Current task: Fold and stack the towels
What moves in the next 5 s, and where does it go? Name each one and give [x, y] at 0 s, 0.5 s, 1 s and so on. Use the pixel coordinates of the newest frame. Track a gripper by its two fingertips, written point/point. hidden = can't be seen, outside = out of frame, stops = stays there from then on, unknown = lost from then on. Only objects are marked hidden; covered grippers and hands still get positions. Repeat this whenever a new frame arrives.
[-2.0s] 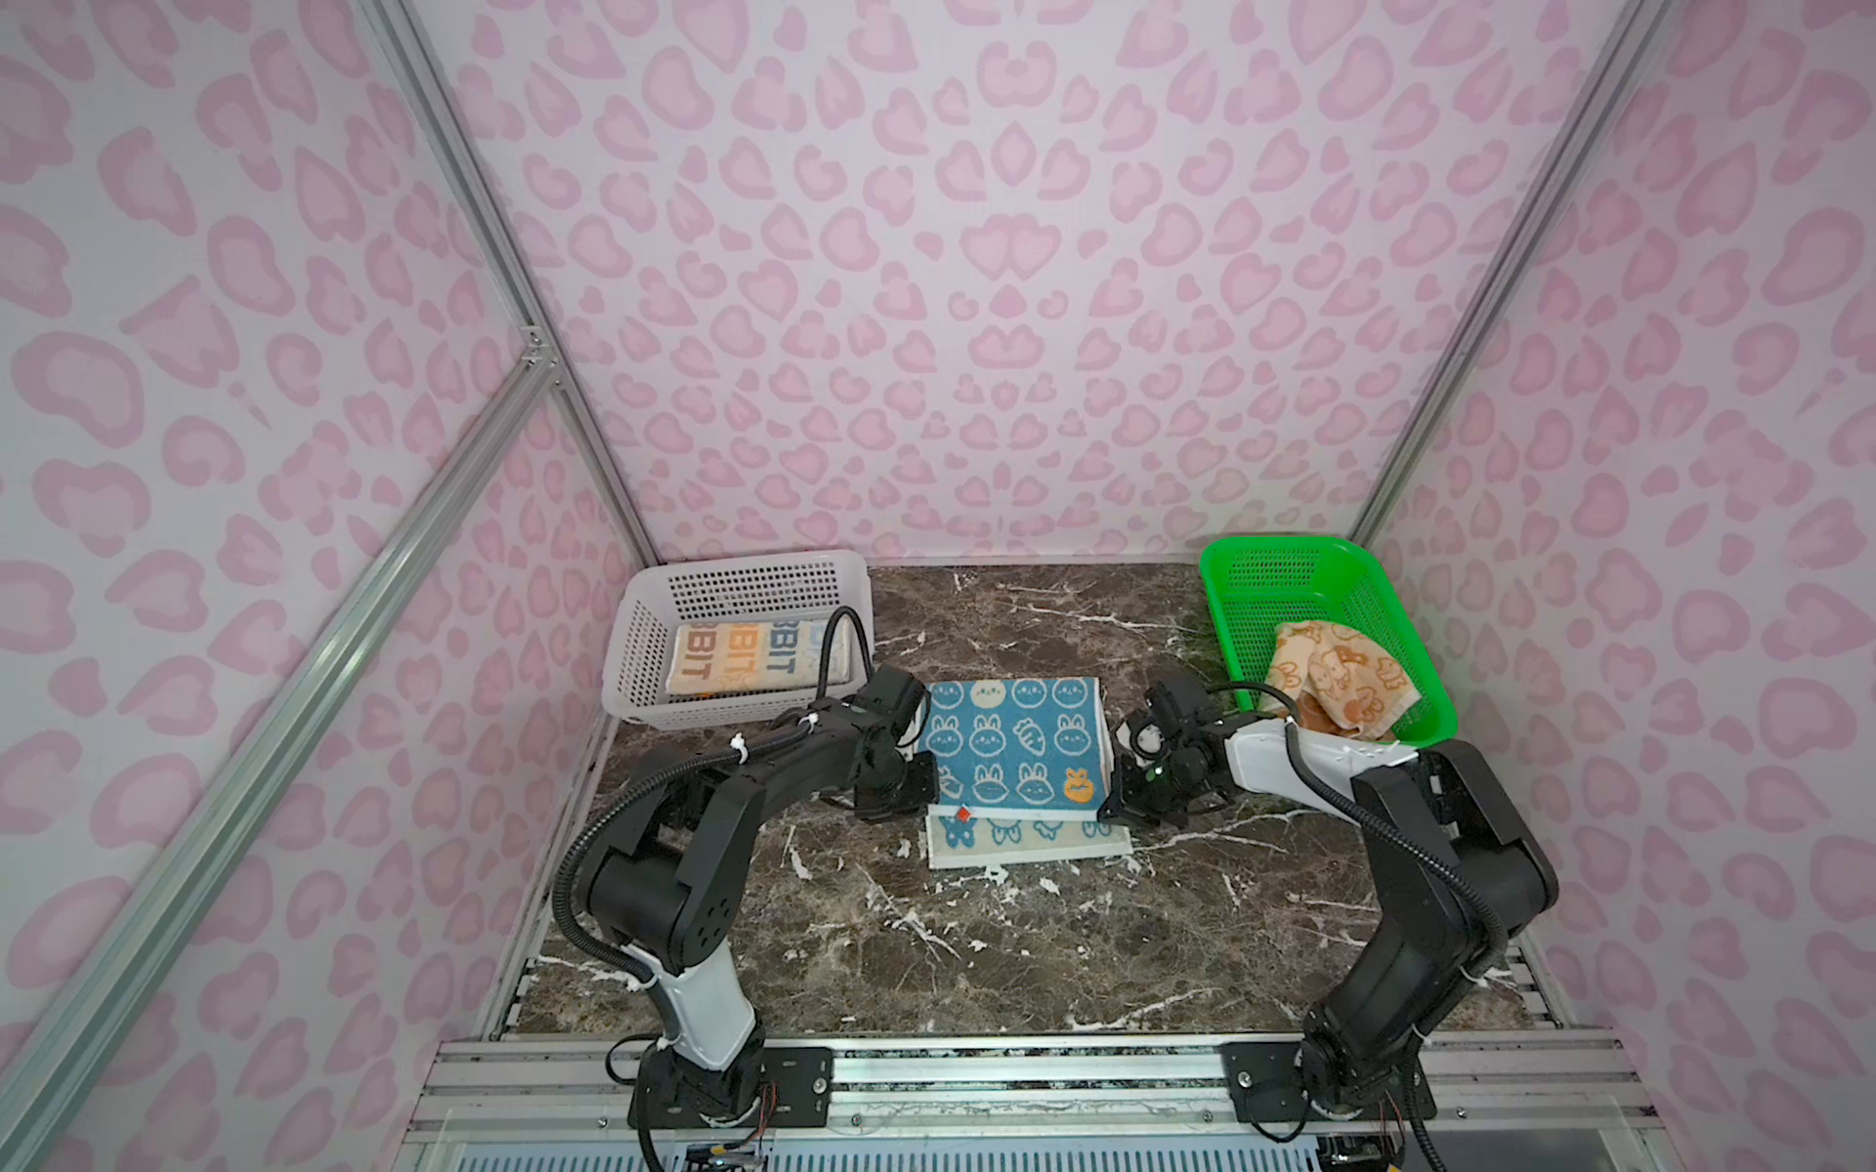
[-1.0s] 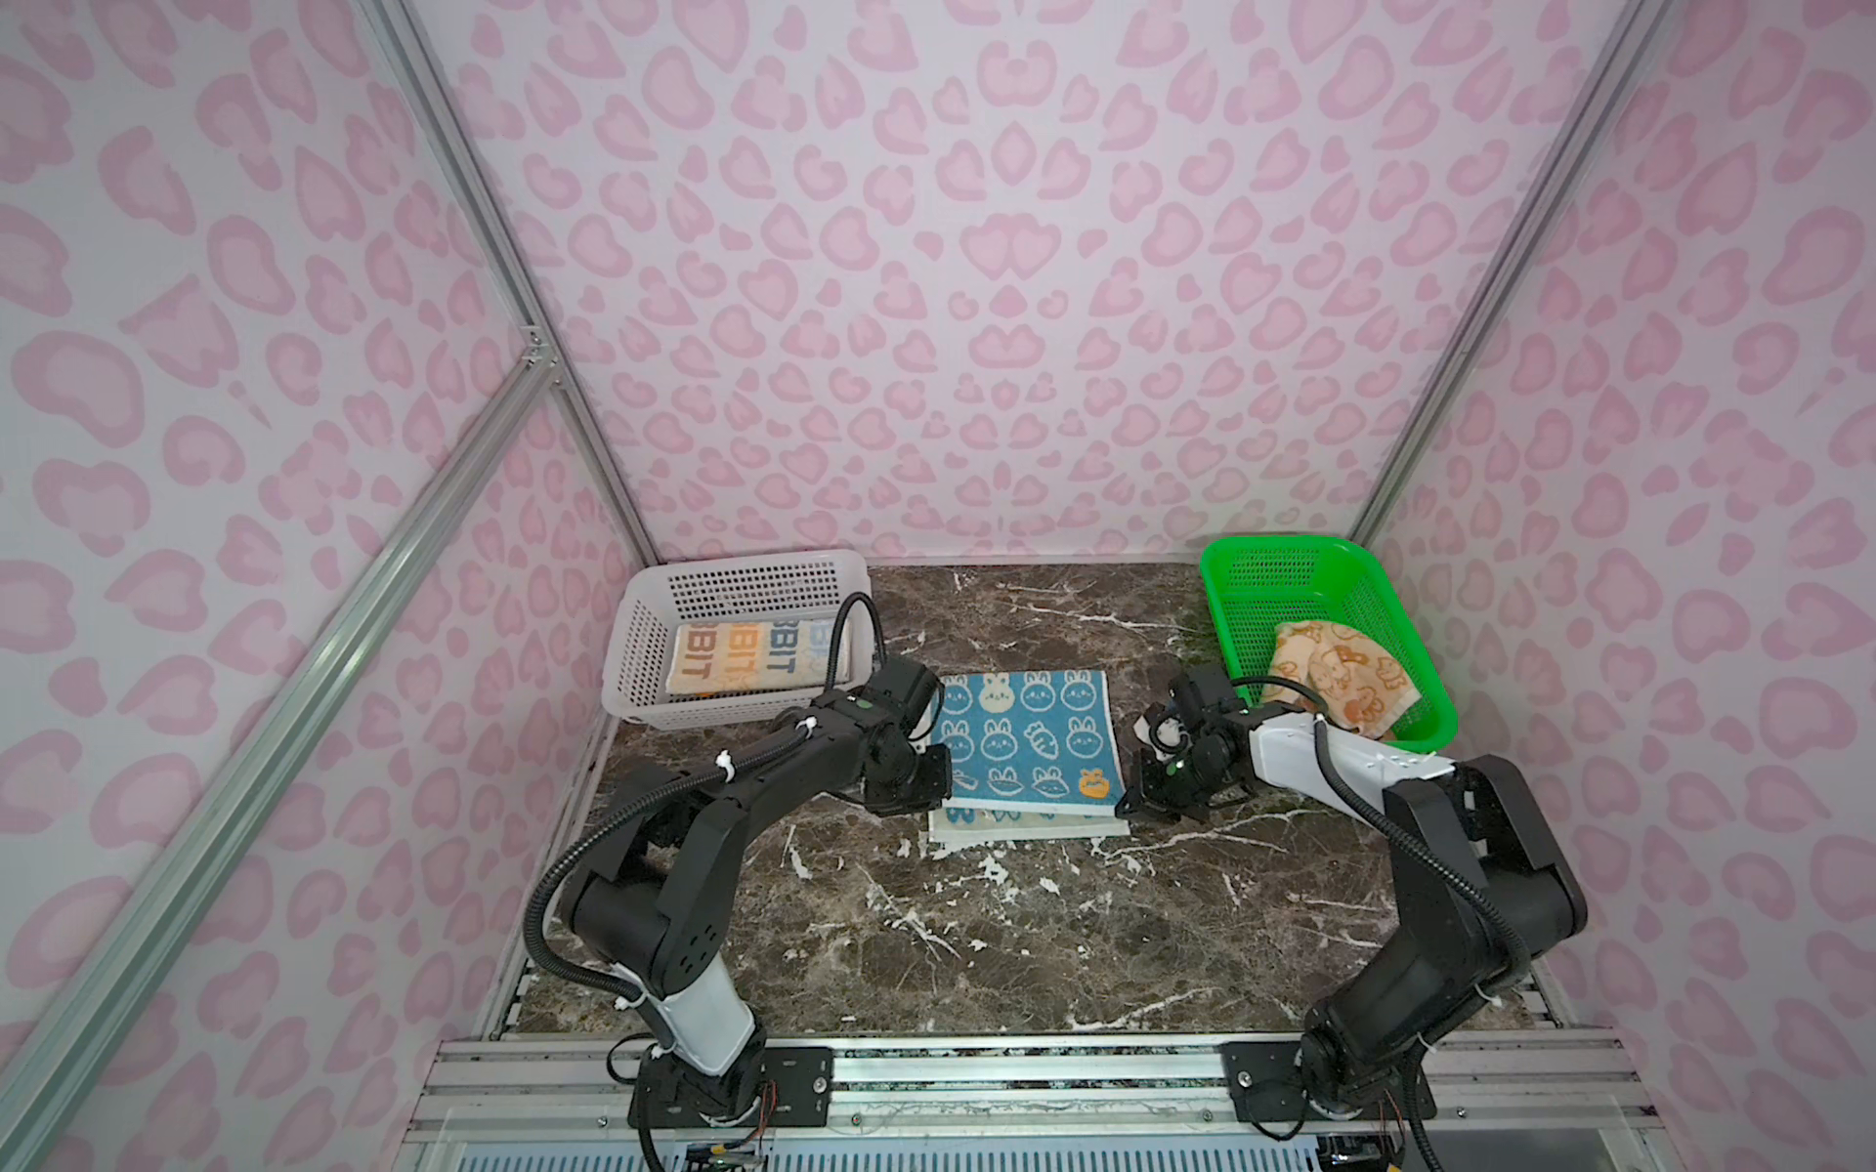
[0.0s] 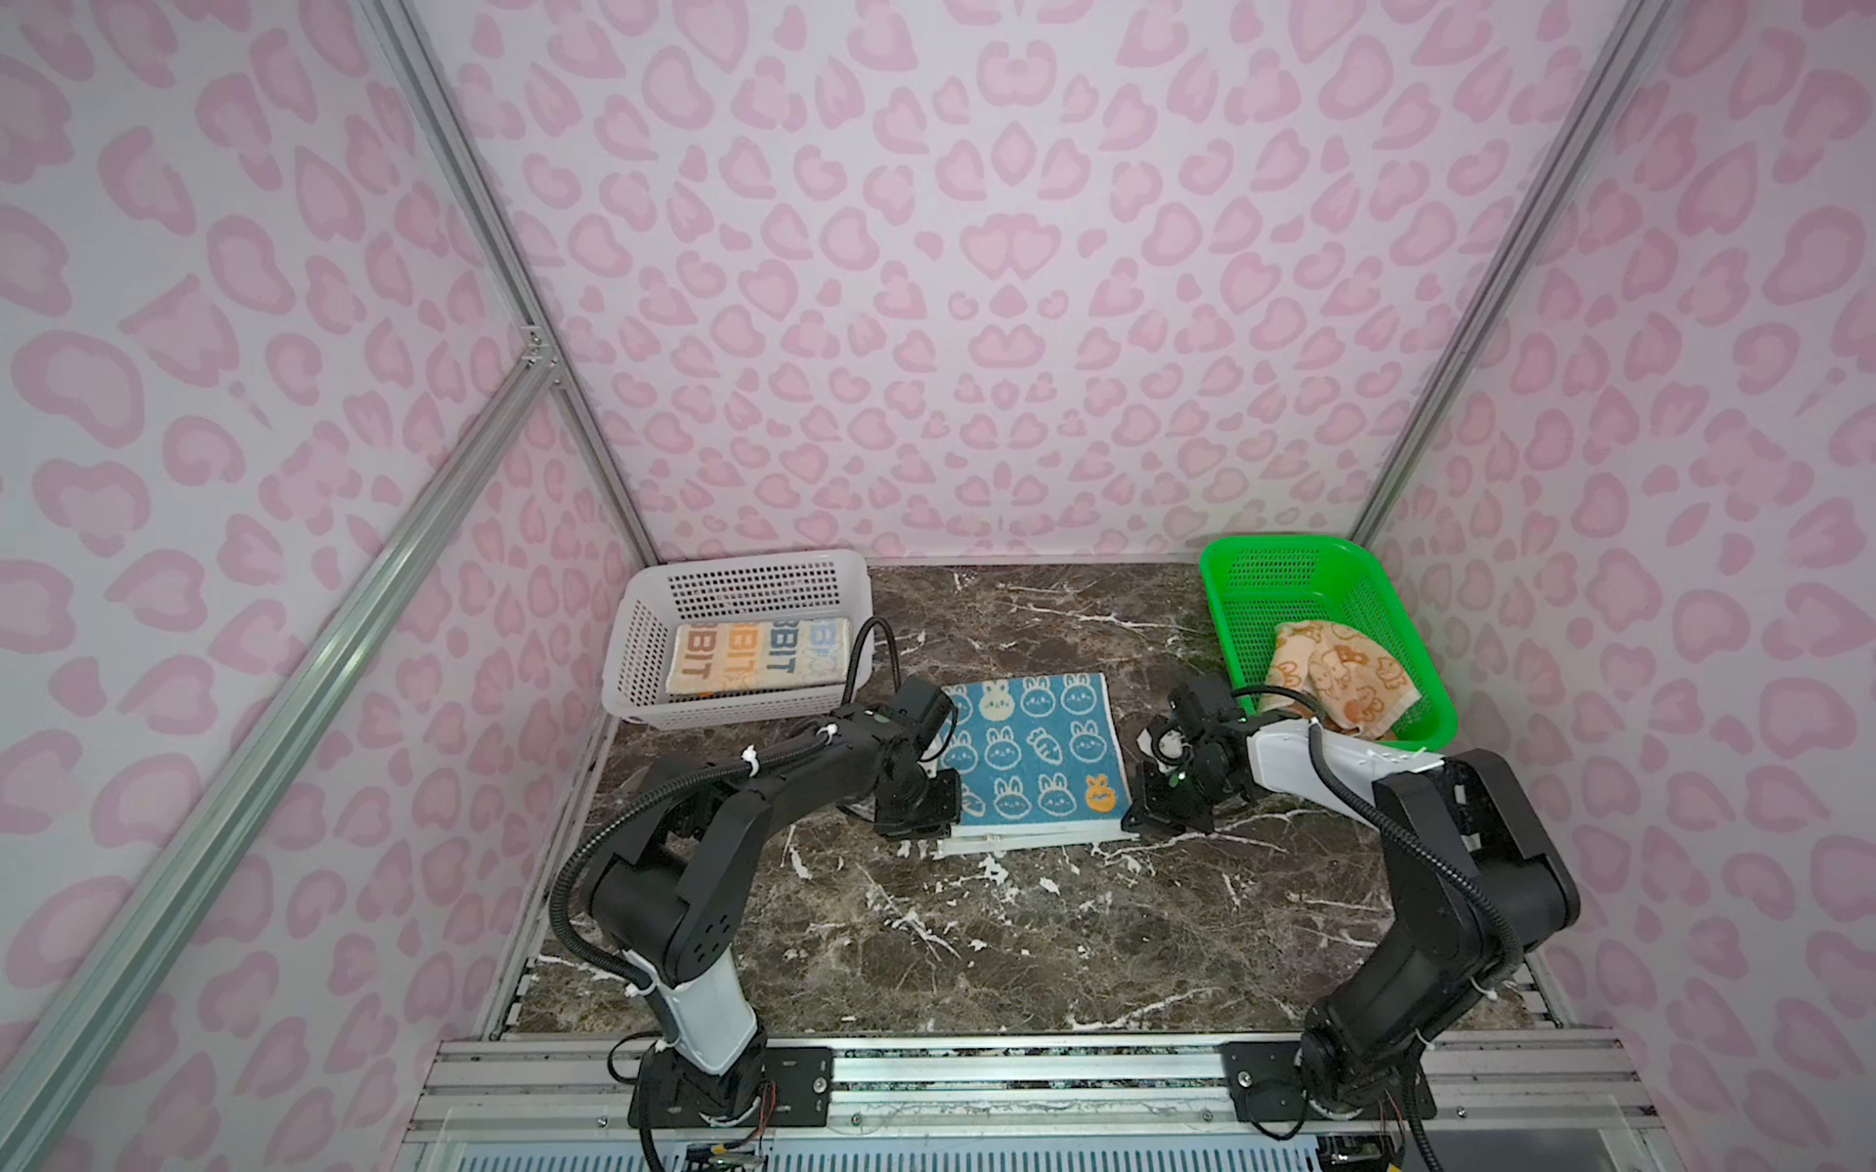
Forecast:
robot's left gripper: [944, 834]/[947, 833] [938, 789]/[941, 788] [938, 823]/[941, 822] [942, 841]/[948, 840] [920, 828]/[978, 821] [937, 773]/[1000, 751] [927, 831]/[991, 810] [934, 716]/[998, 700] [957, 691]/[1014, 669] [945, 701]/[1004, 685] [945, 674]/[1006, 663]
robot's right gripper: [1125, 826]/[1127, 827] [1115, 791]/[1117, 792] [1118, 821]/[1120, 822] [1116, 824]/[1119, 825] [1097, 795]/[1133, 808] [1060, 767]/[1113, 792] [1058, 795]/[1107, 820] [1058, 679]/[1107, 706] [1034, 648]/[1075, 681] [1046, 655]/[1090, 683] [1070, 673]/[1118, 676]

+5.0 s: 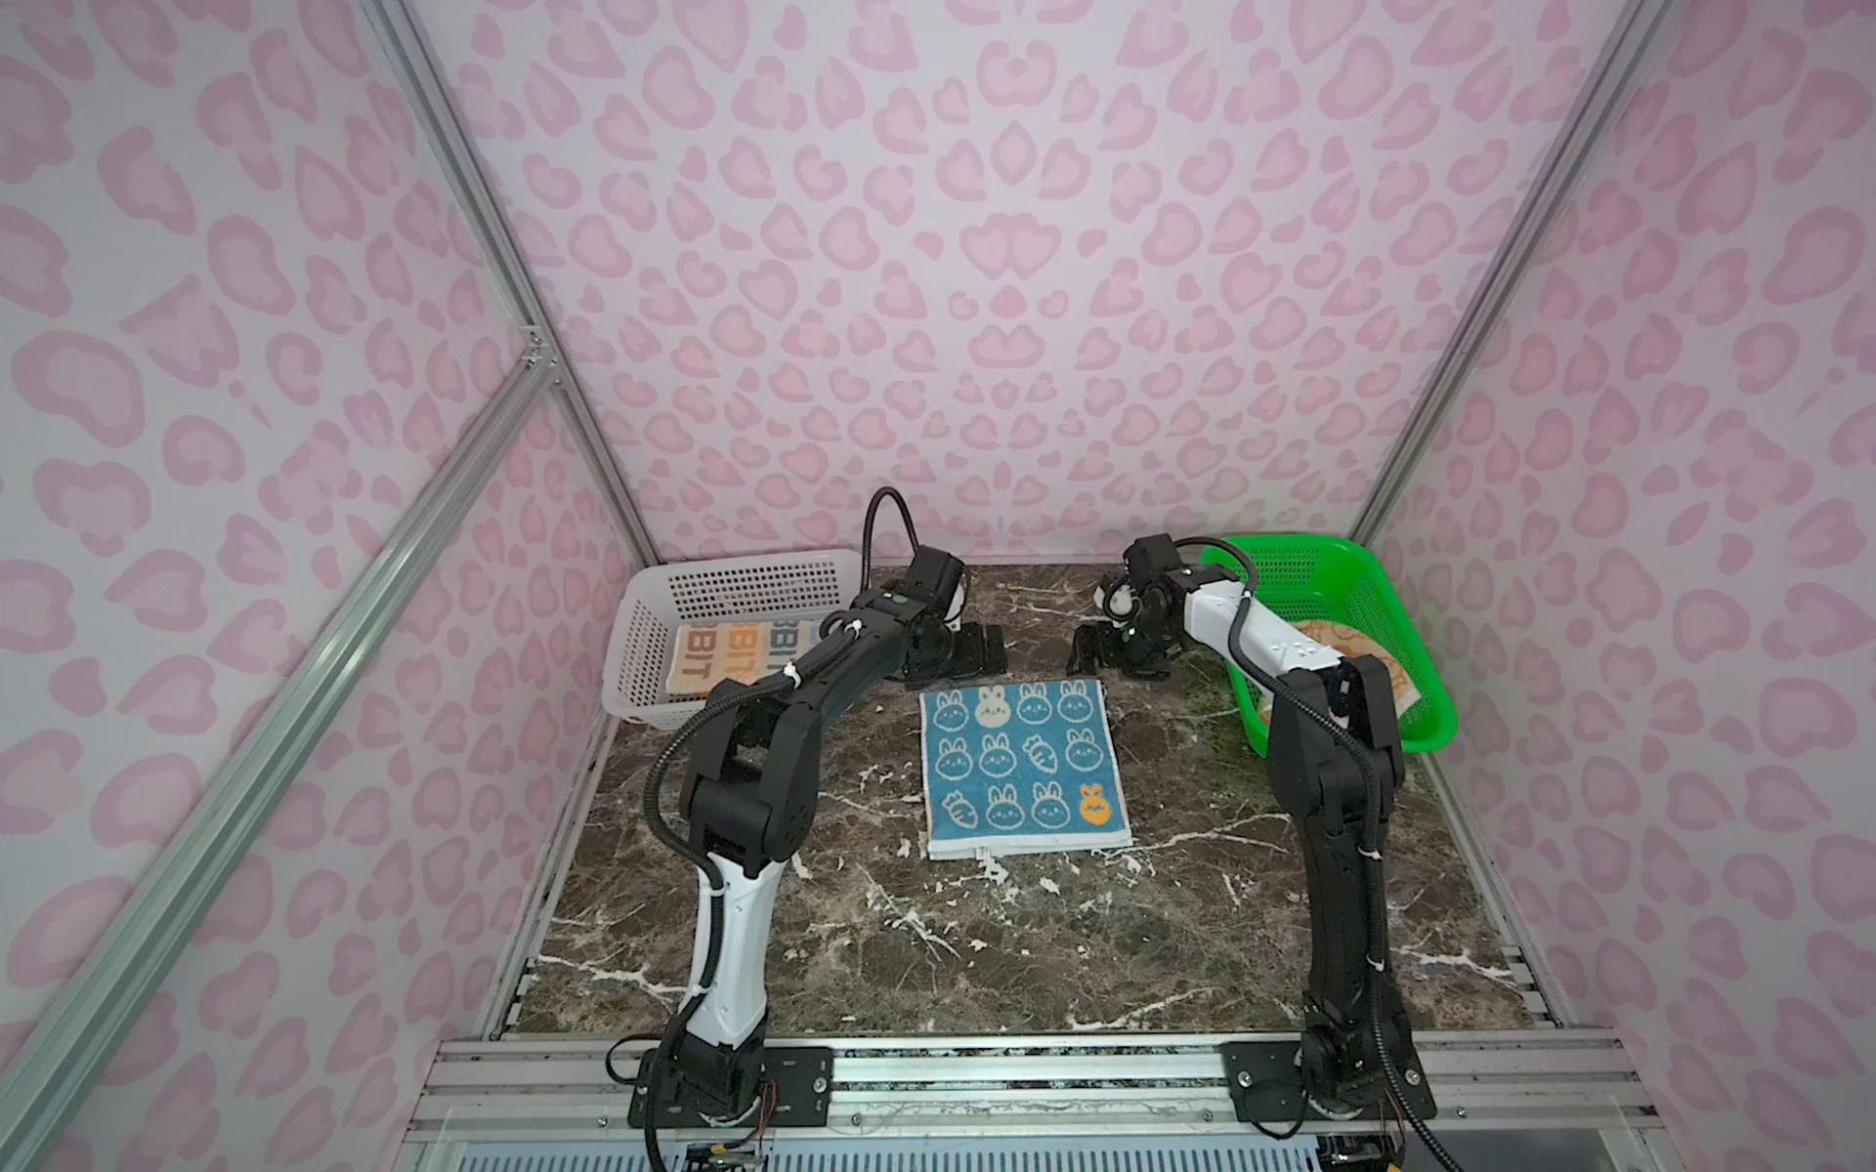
robot's left gripper: [945, 675]/[1006, 663] [937, 687]/[999, 678] [913, 692]/[975, 687] [915, 693]/[952, 692] [922, 695]/[937, 695] [926, 699]/[928, 699] [924, 668]/[925, 668] [916, 706]/[918, 706] [919, 790]/[921, 790] [924, 722]/[926, 722] [920, 749]/[922, 749]
robot's right gripper: [1069, 672]/[1119, 676] [1082, 686]/[1107, 684] [1084, 686]/[1086, 686] [1087, 686]/[1089, 686] [1087, 686]/[1089, 686] [1092, 688]/[1094, 688] [1101, 676]/[1103, 676] [1110, 718]/[1113, 718] [1110, 800]/[1112, 801] [1110, 737]/[1112, 737] [1114, 767]/[1116, 767]

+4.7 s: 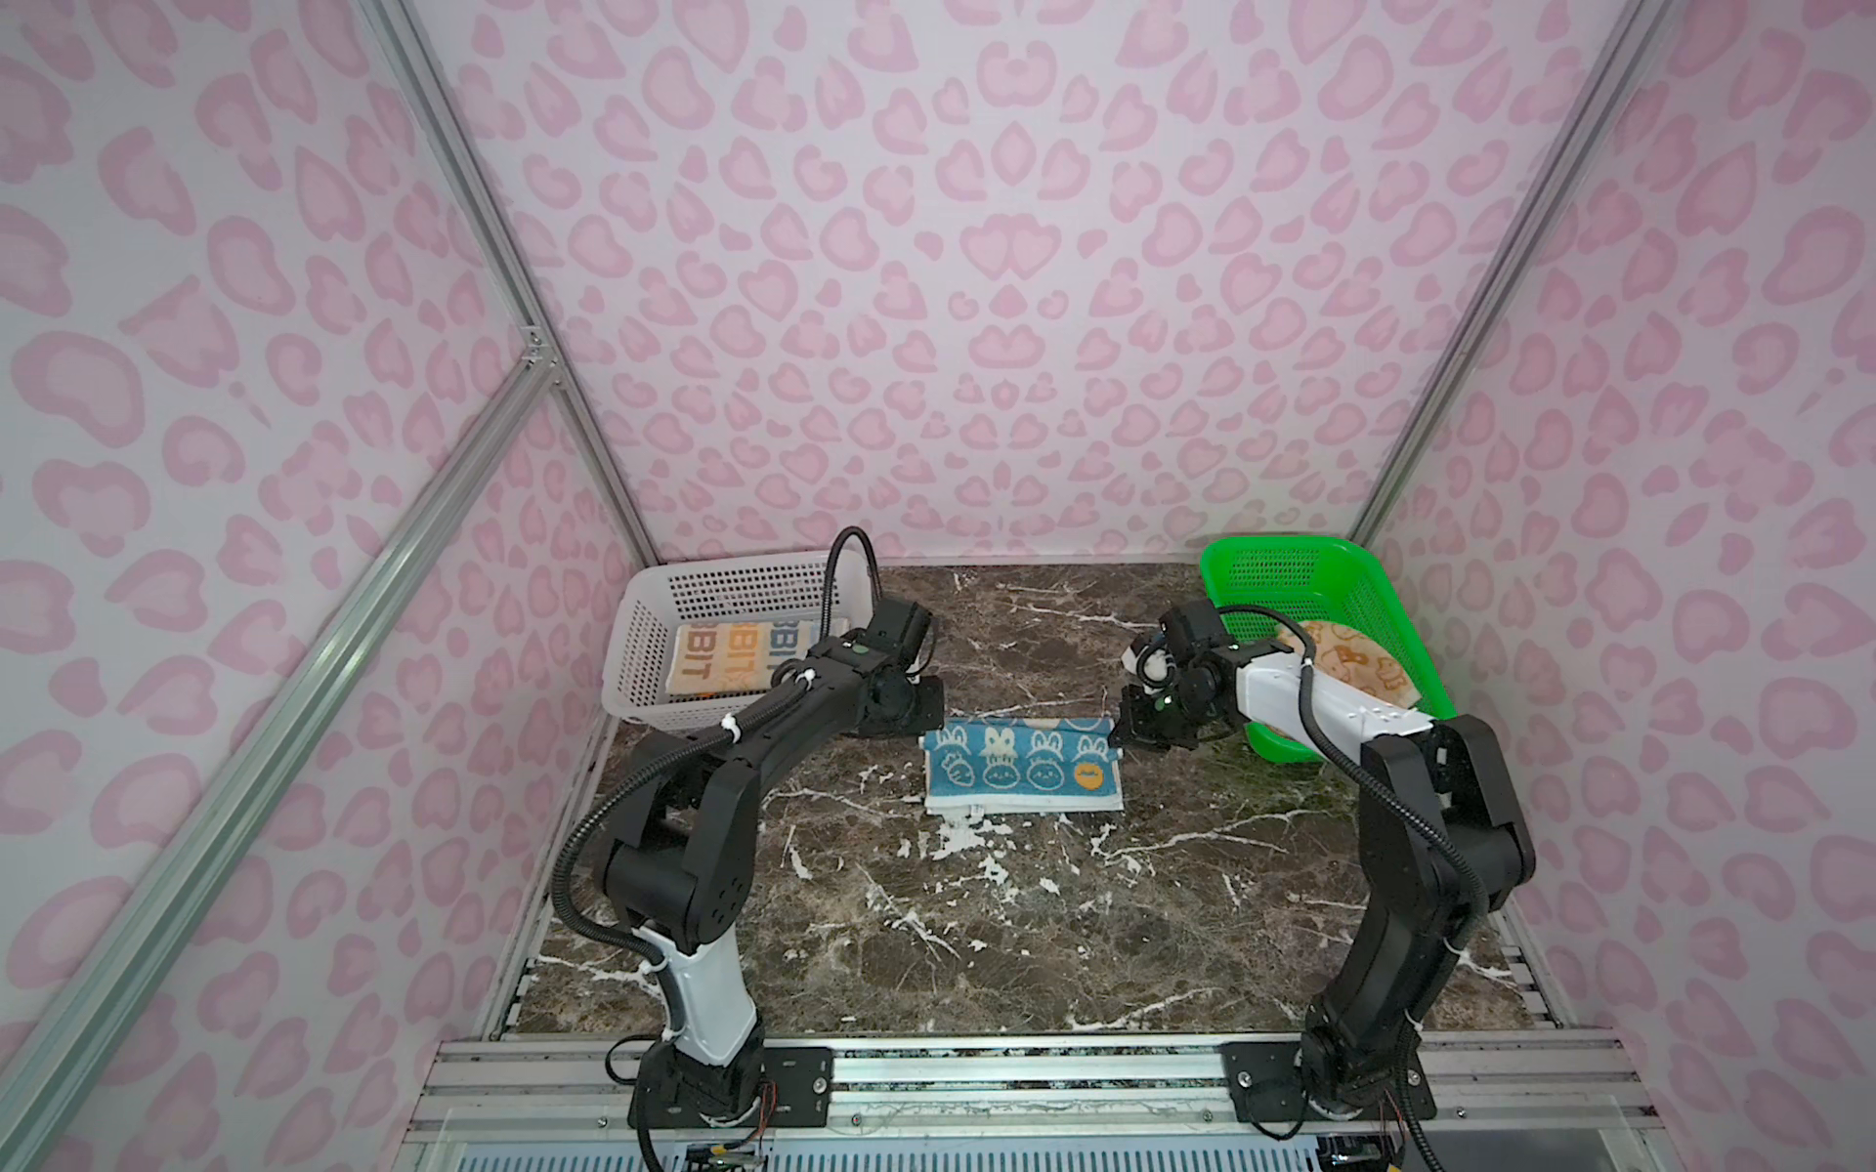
blue rabbit-print towel: [1023, 765] [1025, 768] [1027, 771] [1029, 774] [1031, 770] [1032, 768] [1032, 768] [996, 733] [951, 690] [906, 647] [855, 625]
robot's left gripper: [921, 722]/[922, 722] [922, 765]/[924, 764] [920, 749]/[965, 747] [945, 799]/[996, 789] [931, 771]/[997, 766] [920, 756]/[986, 754] [919, 772]/[978, 775] [951, 778]/[957, 779] [938, 736]/[942, 737] [863, 622]/[867, 623] [766, 602]/[769, 603]
robot's right gripper: [1111, 742]/[1113, 742] [1111, 779]/[1113, 779] [1087, 748]/[1126, 755] [1054, 784]/[1109, 798] [1068, 751]/[1125, 762] [1087, 765]/[1147, 775] [1075, 770]/[1134, 779] [1070, 768]/[1128, 777] [1067, 757]/[1126, 767] [1016, 683]/[1073, 686] [967, 660]/[1024, 659]

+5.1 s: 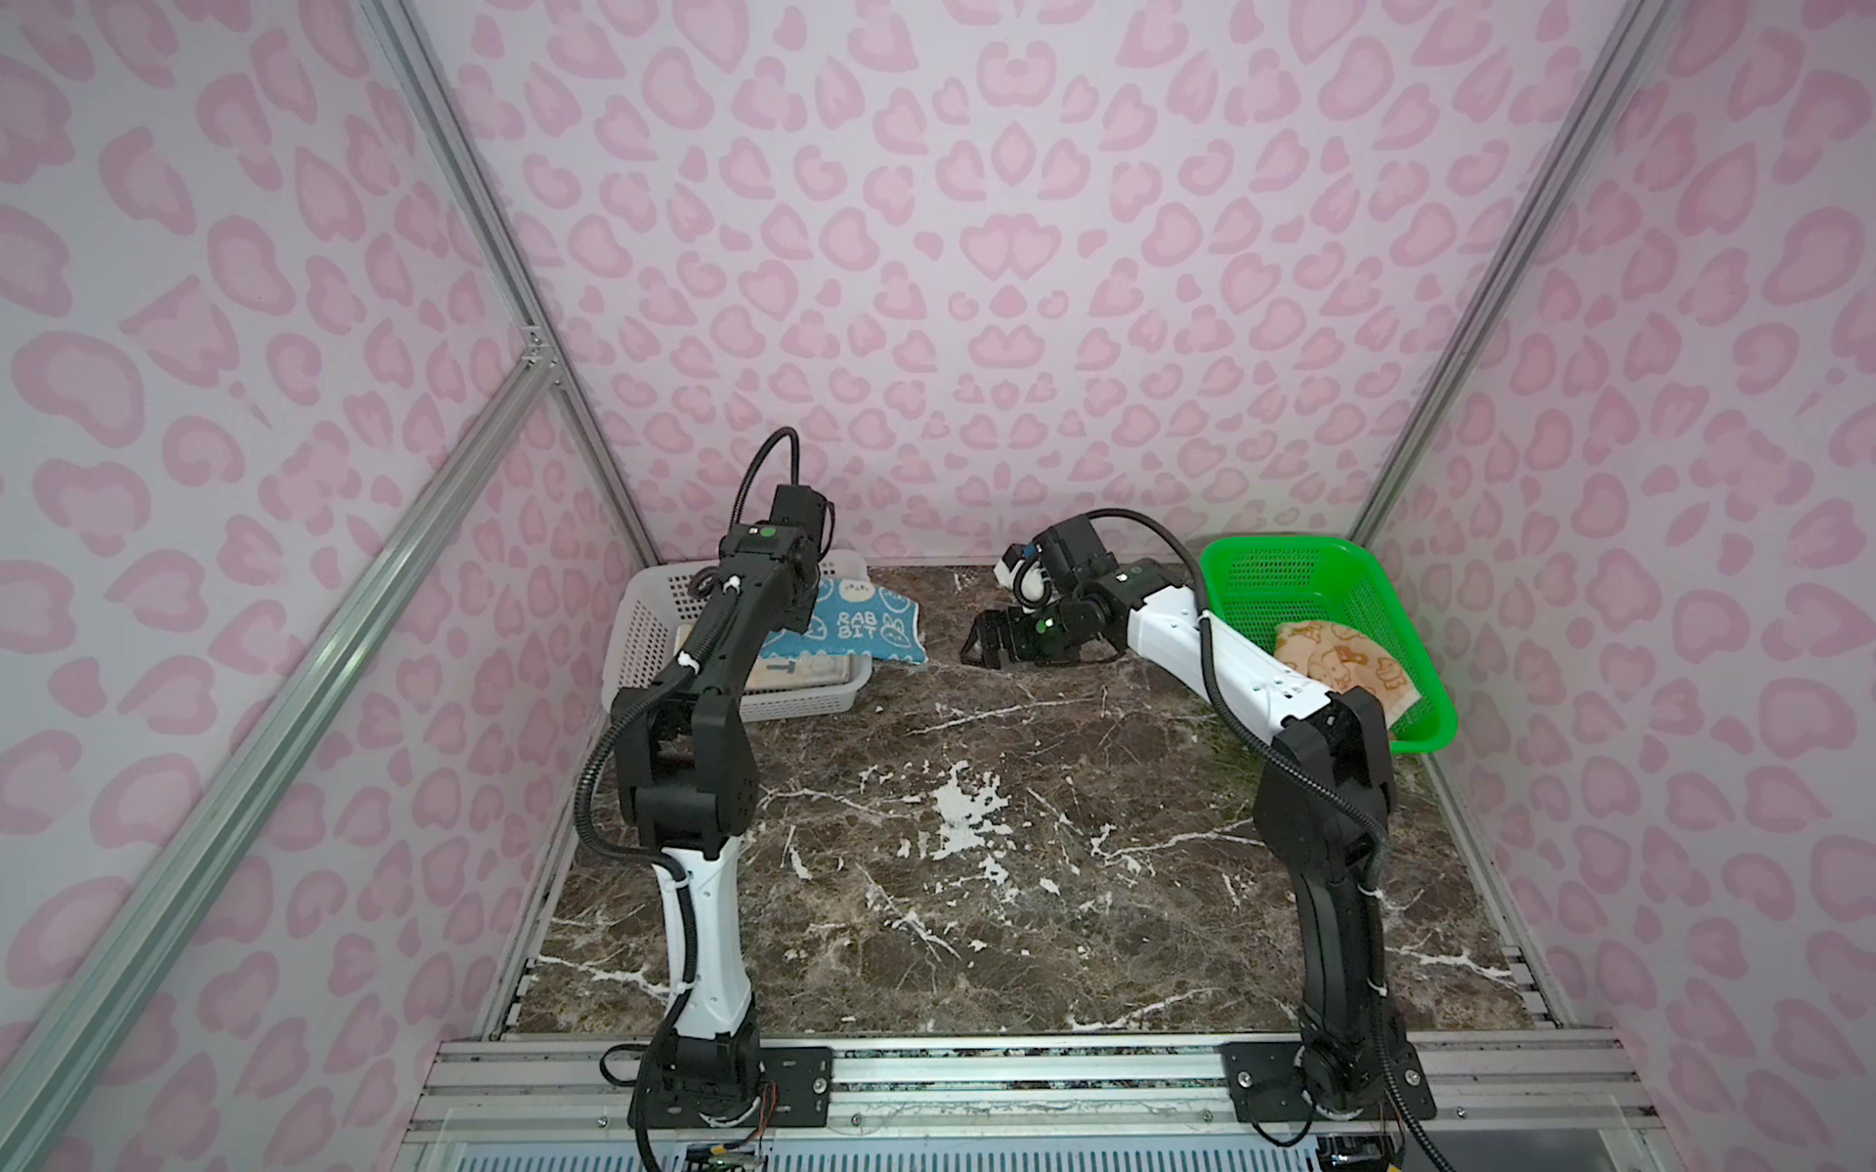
blue rabbit-print towel: [844, 621] [812, 624] [771, 648] stops
orange rabbit-print towel: [1340, 677] [1340, 677] [1340, 677] [1340, 677] [1340, 677] [1335, 680] [1310, 681] [1205, 675] [1100, 669] [1082, 705] [1086, 752]
robot's left gripper: [757, 613]/[760, 614] [721, 611]/[725, 613] [709, 624]/[712, 625] [686, 620]/[712, 629] [685, 575]/[754, 592] [933, 534]/[994, 576] [1072, 583]/[1128, 635] [1057, 611]/[1116, 659] [934, 628]/[1013, 658] [895, 703]/[972, 726] [874, 733]/[950, 743]
robot's right gripper: [961, 657]/[1018, 656] [929, 647]/[983, 647] [916, 647]/[969, 648] [920, 650]/[974, 650] [1035, 614]/[1098, 618] [1252, 638]/[1316, 677] [1272, 672]/[1314, 704] [1276, 625]/[1279, 628] [1128, 585]/[1131, 586] [1127, 700]/[1172, 713] [1045, 789]/[1094, 792]

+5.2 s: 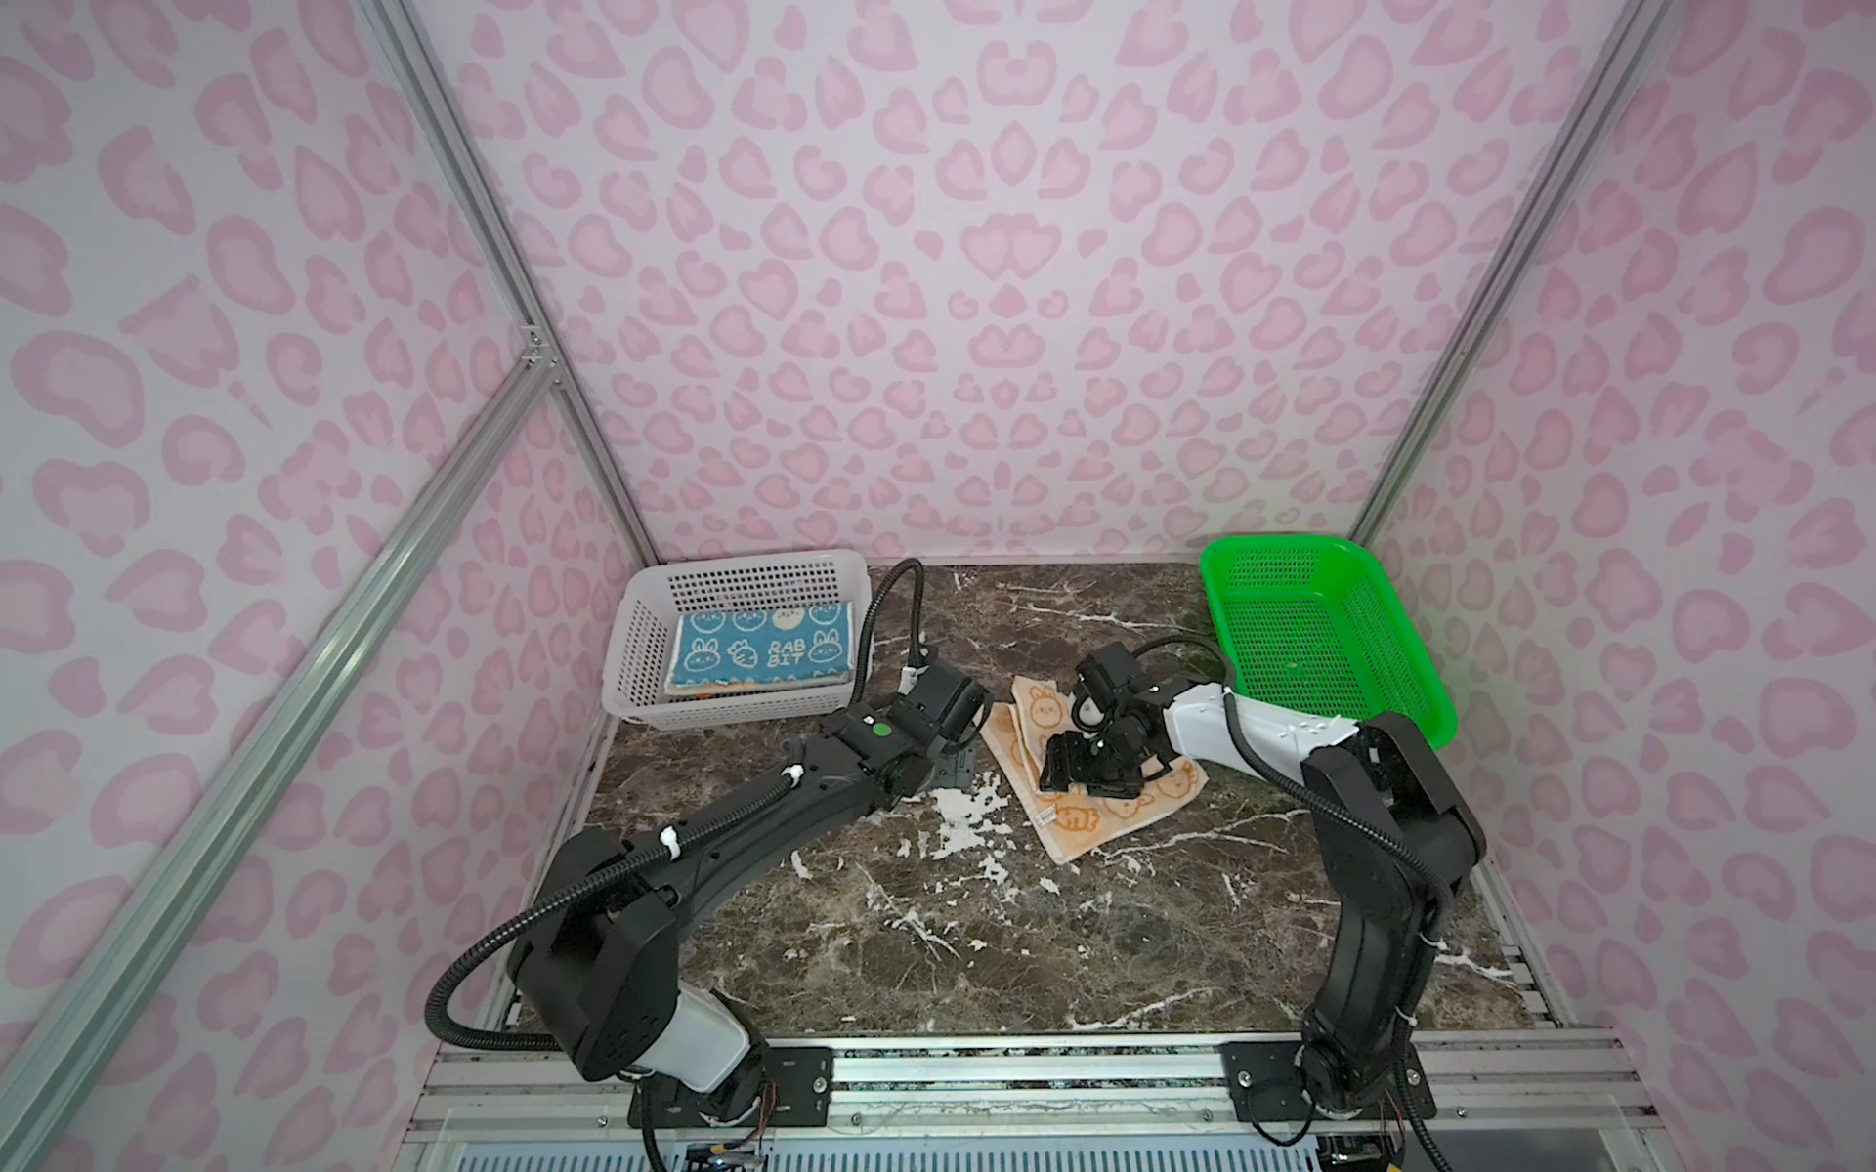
orange rabbit-print towel: [1088, 771] [1098, 737] [1100, 724] [1099, 725] [1097, 727] [1096, 728] [1095, 730] [1094, 730] [1089, 738] [1071, 716] [1052, 647]
robot's left gripper: [875, 739]/[951, 749] [893, 744]/[969, 752] [906, 730]/[980, 739] [895, 739]/[969, 749] [956, 723]/[1026, 736] [977, 747]/[1037, 761] [985, 735]/[1034, 745] [998, 729]/[1023, 734] [1011, 755]/[1014, 756] [992, 648]/[995, 648] [945, 510]/[948, 509]
robot's right gripper: [1044, 785]/[1090, 790] [1093, 696]/[1144, 701] [1081, 806]/[1119, 798] [1098, 804]/[1107, 802] [1126, 786]/[1129, 785] [1146, 794]/[1149, 793] [1148, 801]/[1151, 801] [1151, 797]/[1154, 797] [1154, 788]/[1157, 788] [1142, 695]/[1145, 695] [1162, 523]/[1165, 523]

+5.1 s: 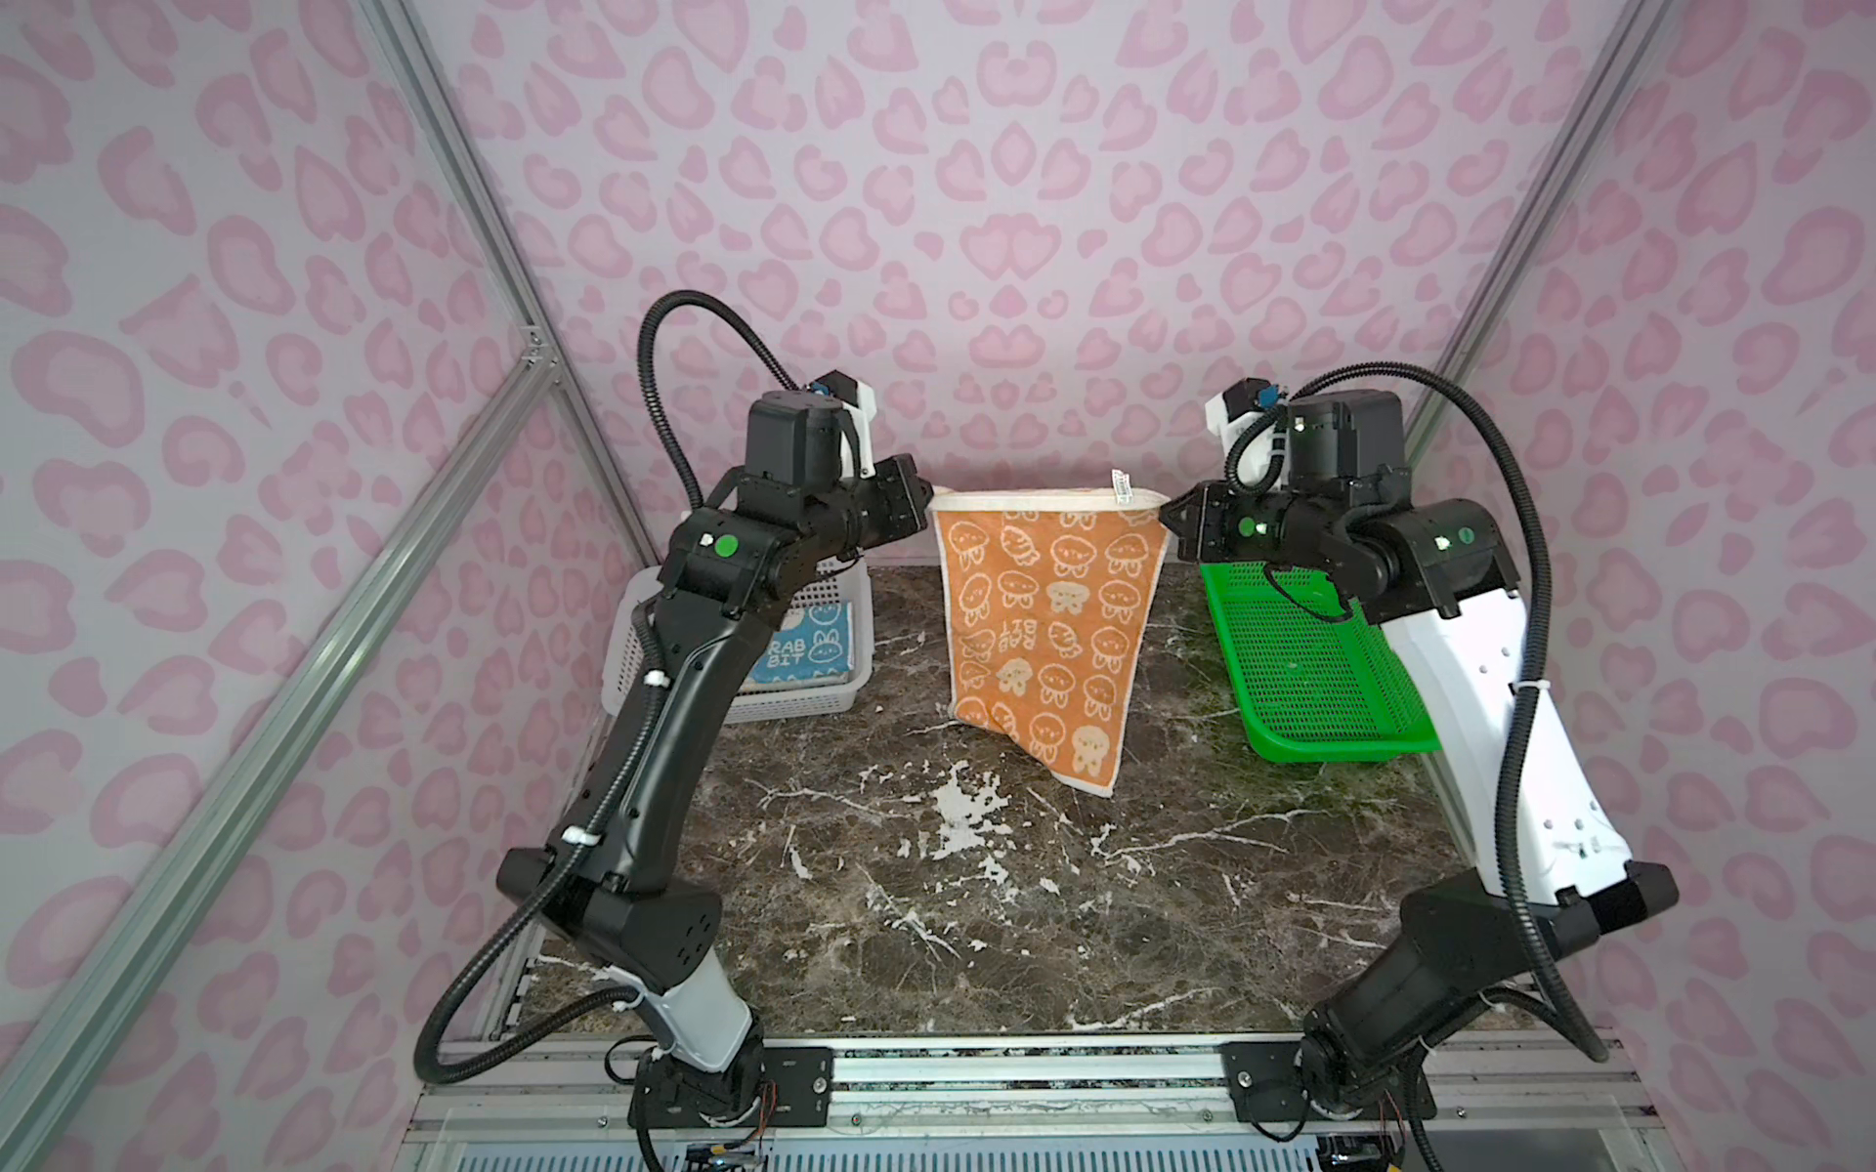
orange rabbit-print towel: [1046, 627] [1030, 646] [1042, 716] [1044, 760] [1043, 790] [1037, 771] [1030, 732] [1026, 738] [1025, 745] [1023, 729] [1023, 747]
robot's left gripper: [925, 488]/[928, 487] [860, 542]/[863, 541] [933, 551]/[936, 550] [940, 627]/[942, 626] [944, 770]/[947, 769] [946, 773]/[949, 772] [934, 695]/[938, 694] [928, 738]/[931, 737] [931, 803]/[934, 803] [927, 736]/[930, 735] [929, 791]/[932, 791]
robot's right gripper: [1165, 512]/[1168, 512] [1201, 549]/[1203, 547] [1164, 555]/[1167, 556] [1134, 623]/[1136, 624] [1136, 780]/[1139, 781] [1120, 784]/[1122, 785] [1114, 687]/[1116, 688] [1119, 753]/[1122, 754] [1112, 808]/[1115, 809] [1116, 745]/[1118, 746] [1116, 803]/[1119, 804]

